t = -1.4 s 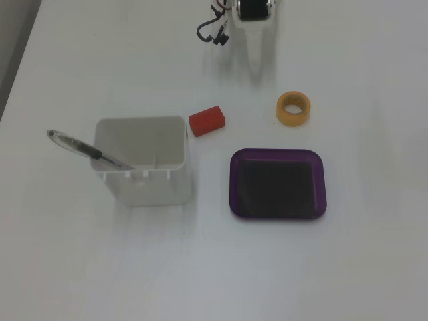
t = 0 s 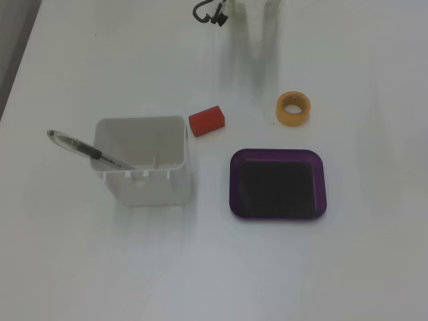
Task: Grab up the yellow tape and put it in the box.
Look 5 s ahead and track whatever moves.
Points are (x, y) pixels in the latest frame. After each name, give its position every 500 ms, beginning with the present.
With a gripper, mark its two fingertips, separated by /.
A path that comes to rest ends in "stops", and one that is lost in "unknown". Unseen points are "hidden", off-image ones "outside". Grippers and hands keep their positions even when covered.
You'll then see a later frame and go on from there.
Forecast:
yellow tape roll: (293, 108) (293, 108) (293, 108) (293, 108) (296, 106) (295, 126) (293, 161) (291, 191) stops
gripper: (257, 56)/(257, 57) (257, 71)/(258, 77) (286, 77)/(293, 90) (286, 88)/(292, 101) (287, 91)/(287, 91) (295, 116)/(295, 116) (290, 175)/(290, 175) (287, 175)/(288, 177) (293, 148)/(297, 158) (281, 71)/(284, 80) (266, 57)/(268, 64)

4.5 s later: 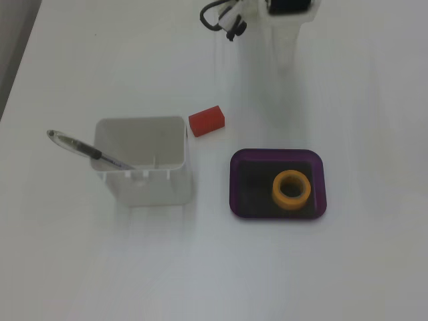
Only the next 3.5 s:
gripper: (281, 71)/(284, 80) (266, 57)/(268, 64) (261, 62)/(262, 66) (261, 68)/(262, 72) (261, 66)/(261, 67) stops

